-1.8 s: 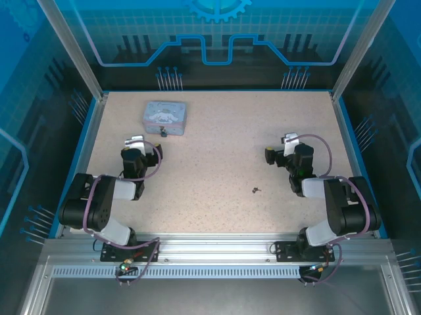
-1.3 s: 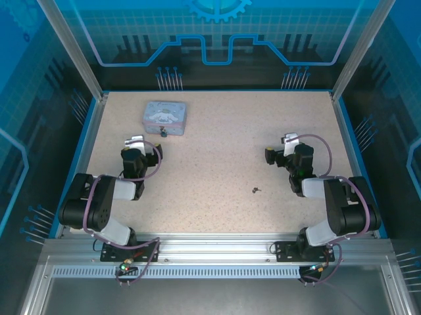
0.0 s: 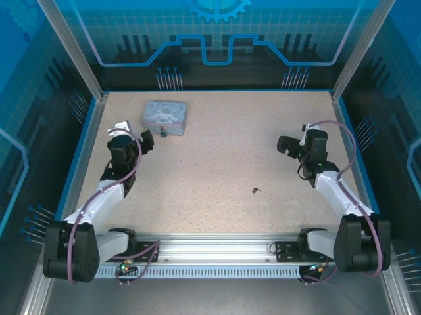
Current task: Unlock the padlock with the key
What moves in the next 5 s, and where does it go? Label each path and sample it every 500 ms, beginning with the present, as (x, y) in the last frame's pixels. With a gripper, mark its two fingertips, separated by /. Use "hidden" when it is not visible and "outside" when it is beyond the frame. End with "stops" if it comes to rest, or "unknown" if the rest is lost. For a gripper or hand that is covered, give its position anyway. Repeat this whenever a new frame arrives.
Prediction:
light blue tin box: (164, 118) (164, 118) (164, 118) (164, 118) (188, 125) (216, 137) (226, 144) (231, 145) (224, 147) stops
small teal padlock: (163, 133) (163, 133) (163, 133) (163, 133) (183, 139) (209, 150) (223, 159) (229, 162) (221, 164) stops
robot's left gripper: (121, 138)/(144, 132) (125, 120)/(147, 113) (124, 115)/(143, 106) (136, 111)/(153, 101) (167, 109)/(184, 103) (203, 126)/(221, 124) (205, 140)/(222, 134) (206, 146)/(224, 139) (200, 138)/(217, 129) (198, 146)/(215, 137) (187, 143)/(204, 134)
robot's right gripper: (284, 140)/(306, 145) (272, 146)/(291, 152) (270, 146)/(289, 152) (268, 147)/(287, 153) (270, 146)/(288, 153) (266, 137)/(285, 145) (257, 140)/(275, 148) (248, 130)/(265, 140) (229, 133)/(246, 142) (225, 134)/(243, 143) (251, 128)/(272, 136)

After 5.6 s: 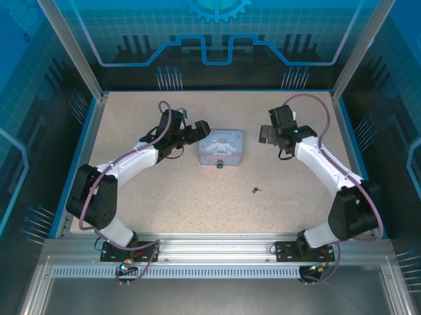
small metal keys on a ring: (256, 190) (256, 190) (256, 190) (256, 190) (256, 190) (256, 190) (256, 190) hidden hidden hidden (241, 192)
robot's left gripper: (189, 137)/(207, 129) (197, 139)/(215, 133) (198, 137)/(217, 132) (199, 138)/(217, 132) (200, 138)/(218, 133) (200, 138)/(219, 133) (201, 138)/(219, 133) (203, 138)/(220, 133) (210, 141)/(224, 132) stops
robot's right gripper: (267, 135)/(291, 139) (264, 139)/(288, 143) (261, 172)/(276, 176) (254, 186)/(264, 189) (254, 189)/(260, 191) (254, 191)/(259, 192) (256, 192)/(256, 192) (253, 179)/(254, 179) (246, 166)/(246, 166) (243, 186)/(243, 186) (239, 186)/(252, 187)

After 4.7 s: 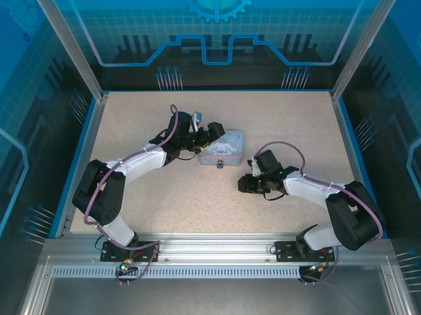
small metal keys on a ring: hidden (241, 192) hidden hidden hidden hidden hidden hidden hidden (245, 199) (245, 199)
robot's right gripper: (240, 187)/(247, 187) (241, 185)/(251, 186) (238, 189)/(245, 189) (239, 191)/(244, 191) (239, 191)/(244, 191) (240, 190)/(240, 190) (243, 174)/(243, 174) (243, 172)/(243, 172) (244, 197)/(250, 198) (243, 192)/(251, 192) (242, 197)/(249, 196)

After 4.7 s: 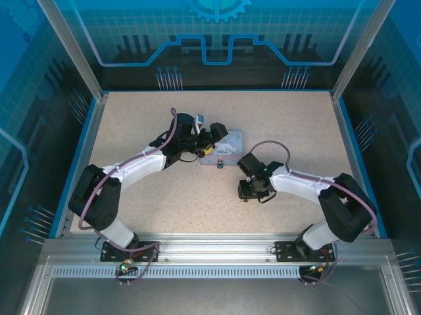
small metal keys on a ring: (245, 199) (245, 199) (245, 199) hidden (245, 174) (244, 167) (242, 158) (244, 153) (243, 151) (241, 149) (241, 148)
robot's left gripper: (215, 146)/(228, 134) (215, 146)/(228, 134) (215, 146)/(228, 134) (214, 146)/(227, 134) (213, 148)/(226, 136) (219, 161)/(229, 153) (229, 160)/(237, 156) (231, 158)/(237, 153) (233, 146)/(237, 139) (237, 142)/(239, 137) (240, 141)/(240, 137)
robot's right gripper: (243, 194)/(251, 194) (243, 198)/(249, 197) (245, 197)/(246, 197) (246, 188)/(246, 188) (245, 177)/(245, 177) (243, 157)/(244, 157) (241, 153)/(241, 153) (245, 148)/(245, 148) (243, 145)/(243, 145) stops

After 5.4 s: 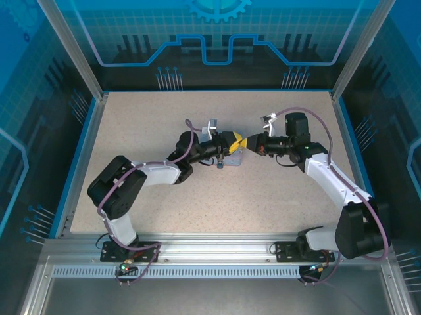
small metal keys on a ring: (241, 148) (241, 148) (241, 148) (241, 148) (238, 146) (225, 143) (217, 142) (214, 142) (212, 142) (213, 141) (217, 140)
robot's left gripper: (241, 141)/(242, 138) (242, 141)/(242, 138) (242, 141)/(242, 140) (242, 141)/(242, 140) (238, 139)/(238, 139) (224, 137)/(224, 137) (213, 139)/(213, 139) (208, 138)/(208, 137) (207, 137)/(207, 137) (206, 138)/(206, 137) (204, 141)/(209, 131)
robot's right gripper: (242, 144)/(242, 144) (243, 144)/(243, 144) (243, 144)/(243, 144) (242, 143)/(244, 145) (241, 144)/(246, 148) (244, 141)/(248, 147) (231, 135)/(235, 142) (219, 136)/(222, 141) (213, 138)/(215, 142) (212, 138)/(212, 138) (214, 137)/(214, 137)

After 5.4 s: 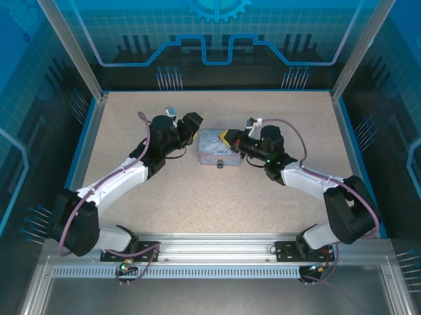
robot's left gripper: (198, 128)/(203, 118) (214, 131)/(216, 125) (215, 134)/(218, 128) (215, 137)/(218, 132) (217, 134)/(218, 132) (218, 134)/(218, 134) (218, 133)/(218, 133) (217, 133)/(217, 133) (216, 132)/(216, 132) stops

